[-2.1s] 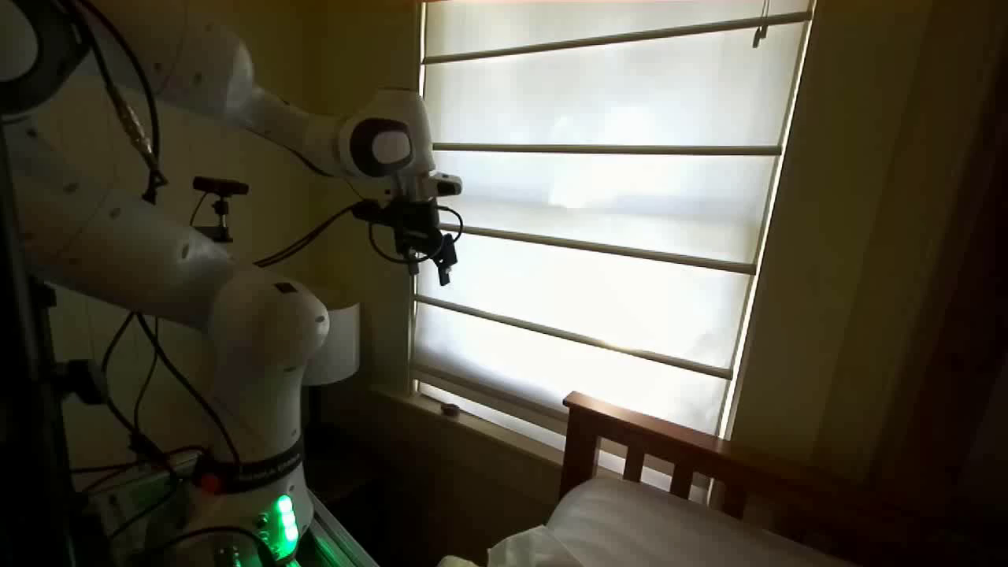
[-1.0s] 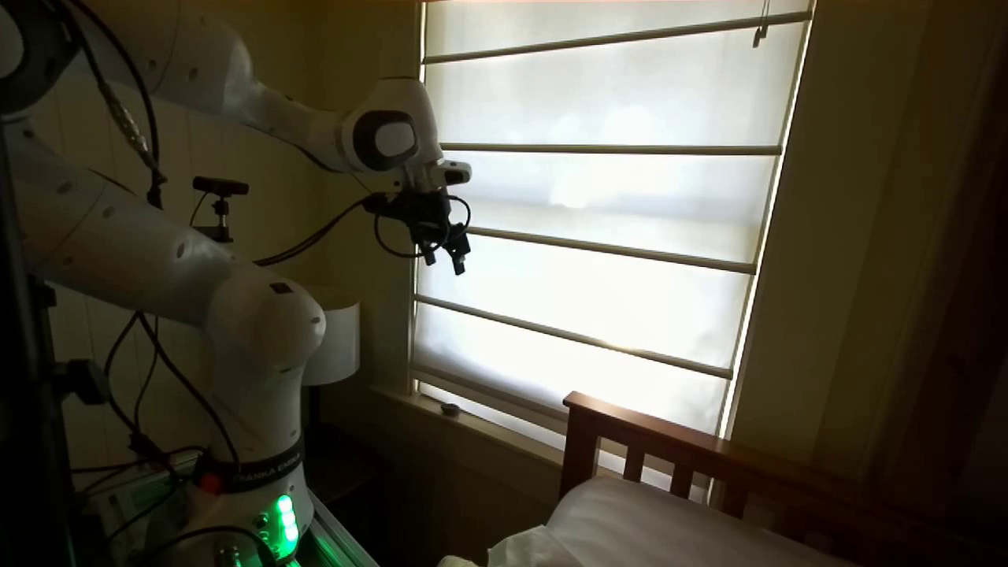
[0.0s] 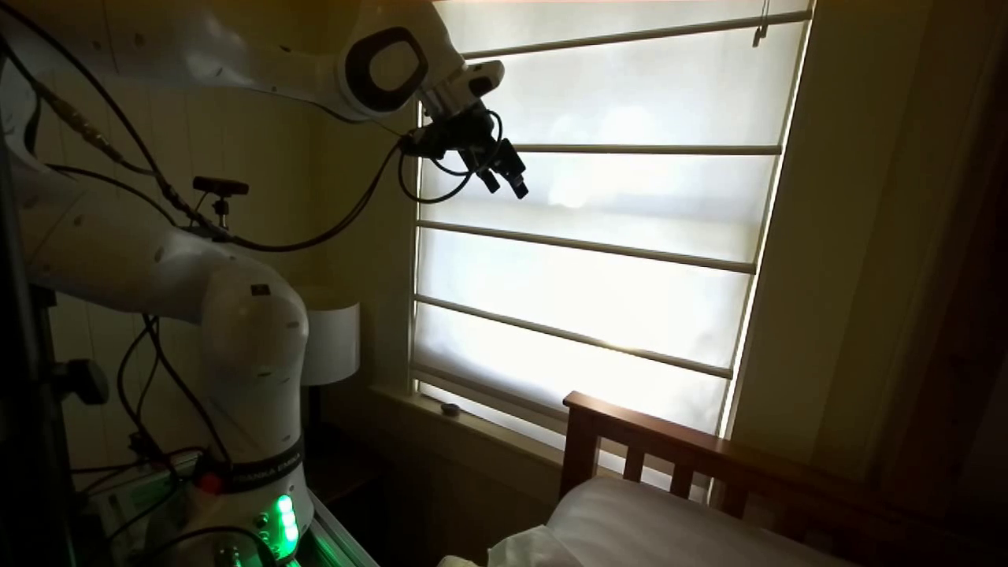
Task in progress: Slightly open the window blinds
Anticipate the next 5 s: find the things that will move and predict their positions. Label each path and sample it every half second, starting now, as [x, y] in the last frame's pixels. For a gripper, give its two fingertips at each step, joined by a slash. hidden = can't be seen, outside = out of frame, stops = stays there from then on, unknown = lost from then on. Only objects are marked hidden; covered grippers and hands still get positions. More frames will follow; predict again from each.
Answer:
gripper: [526, 194]/[500, 189] [587, 131]/[560, 131] [667, 14]/[632, 27] outside outside outside outside outside outside outside/[745, 14] outside

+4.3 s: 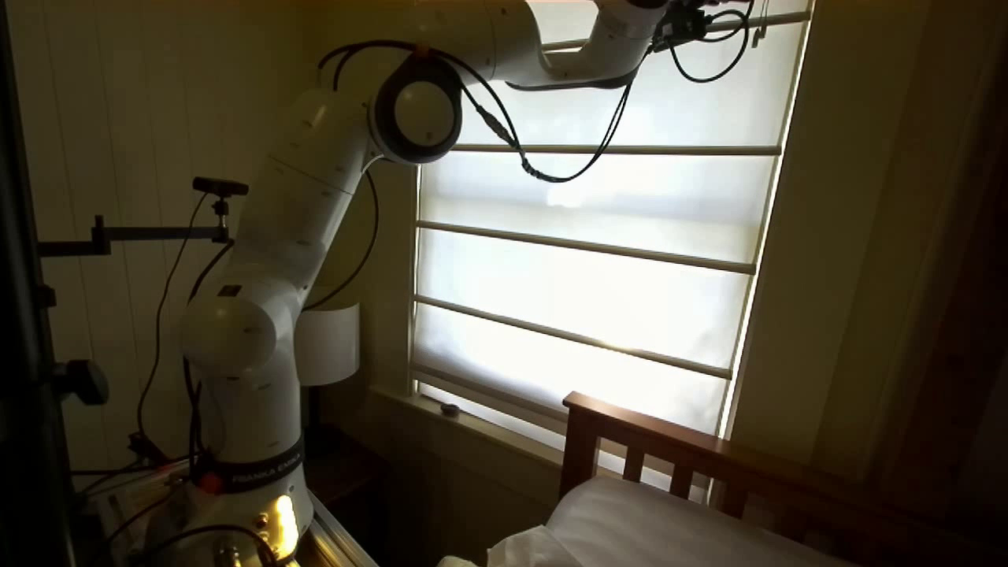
blind pull cord: [762, 24] [762, 24] [762, 24] [762, 24] [762, 24] [762, 24] [762, 24] [762, 24] [756, 24] [747, 25] [740, 23]
gripper: outside outside/[745, 13] outside outside outside outside/[752, 2] outside outside [772, 10]/[772, 10] [767, 30]/[757, 33] outside/[763, 2]

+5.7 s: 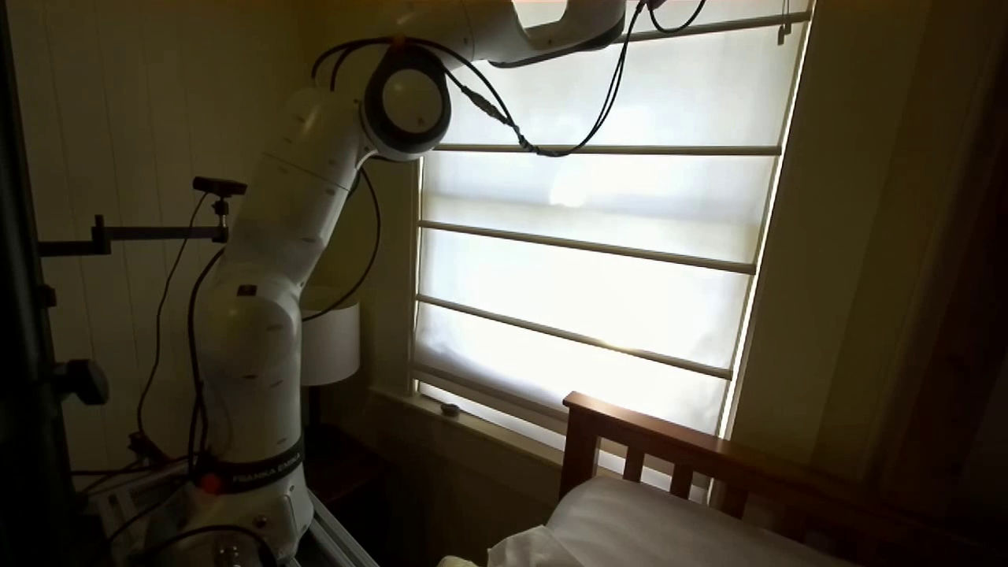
blind pull cord: [784, 22] [744, 24] [776, 24] [771, 24] [775, 19] [771, 21] [759, 32] [758, 45] [756, 60] [754, 74] [751, 87]
gripper: outside outside [800, 9]/[765, 14] [803, 17]/[776, 21] outside outside [776, 26]/[775, 26] [774, 50]/[773, 50] [765, 78]/[765, 78] [757, 119]/[756, 119] [750, 153]/[749, 153]

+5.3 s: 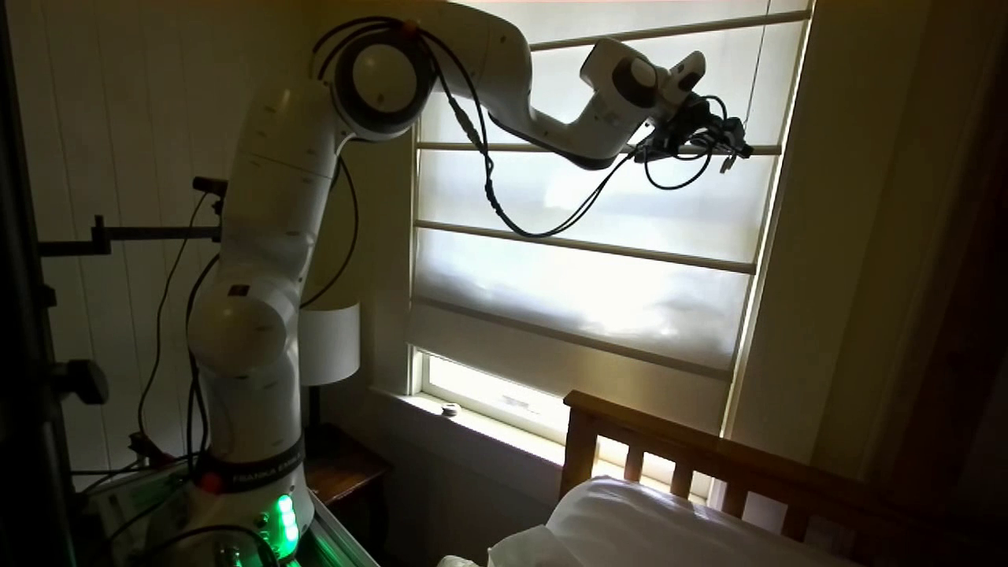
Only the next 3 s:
white window blind: [597, 194] [597, 193] [597, 190] [598, 181] [599, 173] stops
blind pull cord: [750, 95] [749, 101] [743, 116] [733, 141] [721, 170] [716, 185] [715, 187]
gripper: [749, 152]/[749, 153] [748, 160]/[748, 160] [736, 199]/[735, 199] [711, 252]/[711, 252] [691, 314]/[690, 314] [674, 354]/[674, 354] [680, 356]/[680, 356]

